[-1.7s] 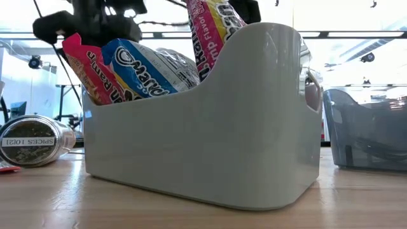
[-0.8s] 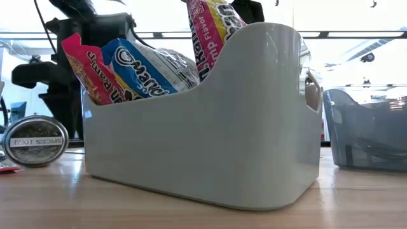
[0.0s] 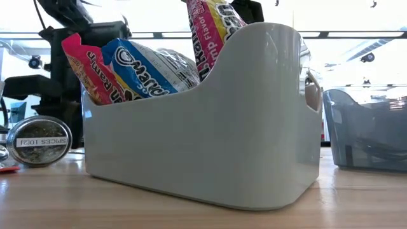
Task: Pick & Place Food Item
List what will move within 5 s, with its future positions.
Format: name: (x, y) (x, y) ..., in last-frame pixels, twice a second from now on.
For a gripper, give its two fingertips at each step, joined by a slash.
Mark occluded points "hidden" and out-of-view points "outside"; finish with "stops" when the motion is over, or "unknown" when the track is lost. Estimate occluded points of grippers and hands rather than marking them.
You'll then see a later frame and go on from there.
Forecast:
metal slotted serving spoon: hidden hidden hidden (74, 99) (97, 55) hidden hidden hidden hidden hidden hidden
robot's left gripper: (76, 147)/(65, 148) (72, 156)/(61, 158) (70, 156)/(70, 156) (85, 122)/(85, 122) (121, 56)/(121, 56) outside outside outside outside outside outside
robot's right gripper: outside/(210, 31) outside/(210, 31) outside/(210, 31) outside/(208, 25) outside/(200, 3) outside outside outside outside outside outside

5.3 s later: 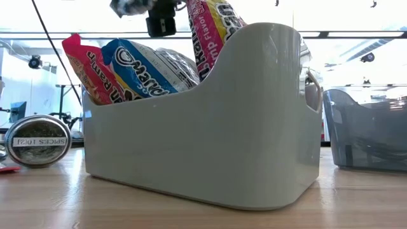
metal slotted serving spoon: (132, 4) (204, 17) (280, 13) (348, 28) (376, 56) (388, 89) (380, 112) (370, 123) (366, 128) (364, 133) (364, 134)
translucent grey bin: (376, 131) (376, 131) (376, 131) (376, 131) (376, 131) (376, 131) (371, 133) (364, 135) stops

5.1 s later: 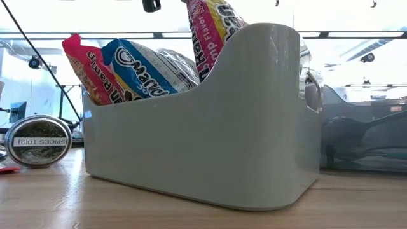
metal slotted serving spoon: (364, 134) (365, 136) (366, 137) (366, 137) (366, 137) (366, 137) (366, 139) (361, 120) (358, 114) (357, 127) (357, 142)
translucent grey bin: (365, 133) (365, 133) (365, 133) (365, 133) (365, 133) (365, 133) (365, 133) (363, 134) (360, 135) (358, 136) (356, 136)
robot's right gripper: outside outside outside outside outside outside outside outside outside outside (399, 142)/(400, 142)

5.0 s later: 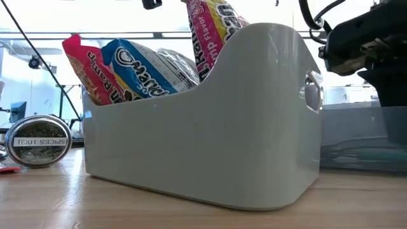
robot's left gripper: outside outside outside outside outside outside (82, 49)/(79, 36) (64, 73)/(44, 66) (77, 94)/(23, 89) (80, 117)/(19, 120) (79, 128)/(17, 133)
robot's right gripper: (399, 142)/(400, 142) (402, 150)/(403, 150) (400, 149)/outside (403, 117)/outside (346, 51)/(352, 64) (249, 46)/(259, 63) (224, 37)/(235, 59) (230, 29)/(240, 54) (233, 24)/(242, 50) (240, 14)/(249, 44) (242, 13)/(250, 43)

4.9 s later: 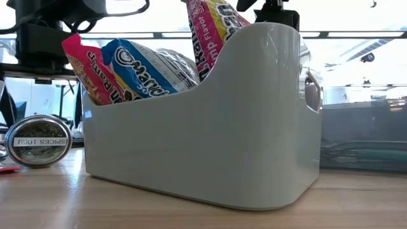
spice jar with metal lid: (38, 141) (37, 141) (37, 141) (48, 141) (52, 140) (53, 140) (51, 135) (62, 102) (99, 51) hidden hidden
robot's left gripper: (77, 128)/(15, 132) (74, 135)/(11, 141) (75, 140)/(12, 147) (65, 145)/(15, 152) (68, 144)/(17, 151) (67, 142)/(15, 147) (58, 143)/(8, 146) (63, 119)/(17, 112) (100, 55)/(71, 30) outside outside
robot's right gripper: (241, 13)/(250, 43) (241, 13)/(250, 43) (240, 12)/(249, 43) (238, 9)/(246, 41) (238, 9)/(246, 41) (238, 9)/(247, 41) (238, 9)/(247, 41) (238, 6)/(245, 38) outside outside outside

